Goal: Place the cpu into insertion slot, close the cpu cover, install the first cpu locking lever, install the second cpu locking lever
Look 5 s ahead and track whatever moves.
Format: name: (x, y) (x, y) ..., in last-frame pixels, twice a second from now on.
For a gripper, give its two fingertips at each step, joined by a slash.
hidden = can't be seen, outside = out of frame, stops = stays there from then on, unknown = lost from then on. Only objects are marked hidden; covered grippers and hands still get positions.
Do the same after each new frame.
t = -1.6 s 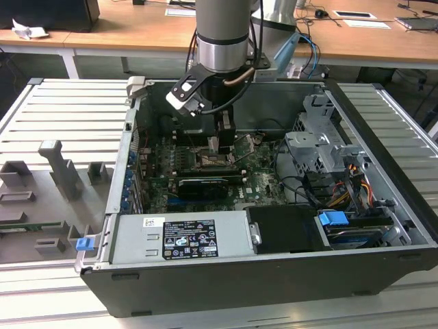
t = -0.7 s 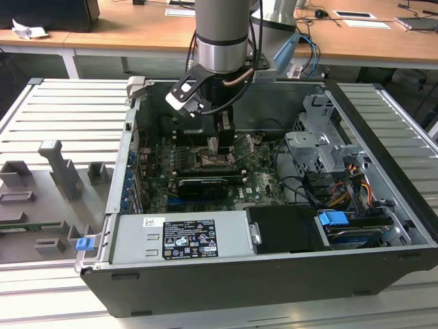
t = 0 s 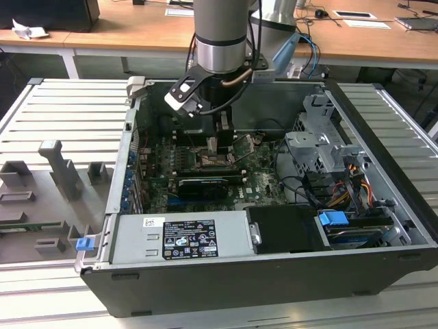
silver CPU chip: (220, 146) (220, 145) (219, 145) (218, 145) (217, 146) (215, 148) (214, 150) (214, 151) (213, 153) stops
gripper: (222, 156)/(219, 141) (221, 154)/(219, 139) (221, 154)/(218, 140) (220, 154)/(218, 140) (218, 157)/(217, 143) (216, 158)/(215, 143) (215, 158)/(214, 143) (215, 159)/(213, 145) (214, 163)/(213, 148) stops

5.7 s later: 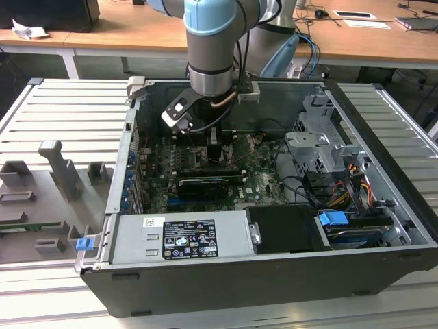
gripper: (214, 165)/(212, 152) (214, 167)/(212, 153) (214, 167)/(213, 153) (214, 168)/(213, 152) (214, 166)/(213, 150) (214, 165)/(213, 149) (214, 164)/(213, 149) (214, 160)/(214, 152) (214, 156)/(214, 156) stops

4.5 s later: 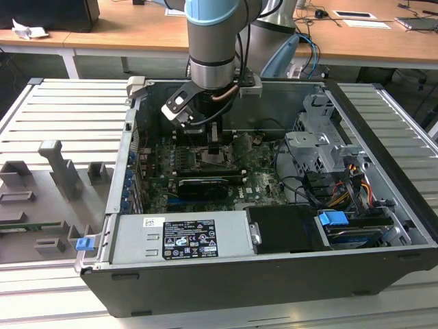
gripper: (214, 155)/(214, 155) (214, 155)/(214, 155) (214, 154)/(214, 154) (216, 154)/(216, 154) (217, 150)/(217, 149) (217, 148)/(217, 147) (217, 146)/(217, 146) (217, 145)/(217, 145) (217, 144)/(217, 144) stops

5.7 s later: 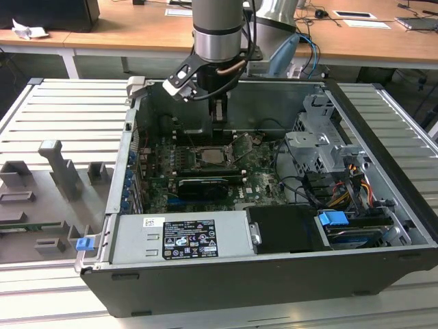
gripper: (217, 139)/(217, 139) (219, 137)/(219, 137) (219, 135)/(219, 135) (222, 135)/(222, 135) (226, 135)/(226, 135) (227, 135)/(227, 135) (229, 135)/(229, 134) (230, 135)/(230, 134) (231, 134)/(231, 134) (232, 134)/(232, 134) (236, 134)/(236, 134)

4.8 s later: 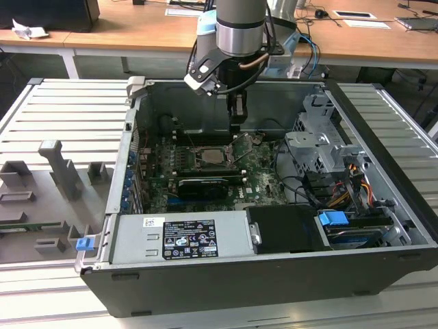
gripper: (234, 134)/(234, 134) (237, 134)/(237, 134) (239, 134)/(238, 134) (240, 134)/(240, 134) (241, 134)/(241, 134) (241, 134)/(241, 134) (242, 134)/(242, 134) (244, 134)/(244, 134) (247, 134)/(247, 133) (250, 134)/(250, 133) (253, 134)/(253, 133)

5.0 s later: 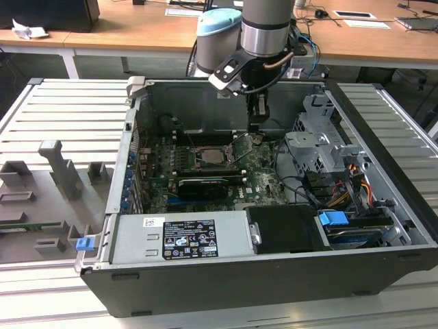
metal CPU socket cover: (240, 148) (240, 148) (240, 148) (240, 148) (240, 148) (238, 147) (237, 146) (236, 146) (234, 146) (232, 146) (229, 145)
gripper: (253, 134)/(253, 133) (255, 134)/(255, 134) (258, 137)/(257, 136) (258, 140)/(258, 140) (257, 143)/(257, 143) (254, 144)/(254, 143) (253, 145)/(253, 144) (250, 145)/(250, 145) (248, 145)/(248, 145) (245, 145)/(245, 145) (241, 145)/(241, 145)

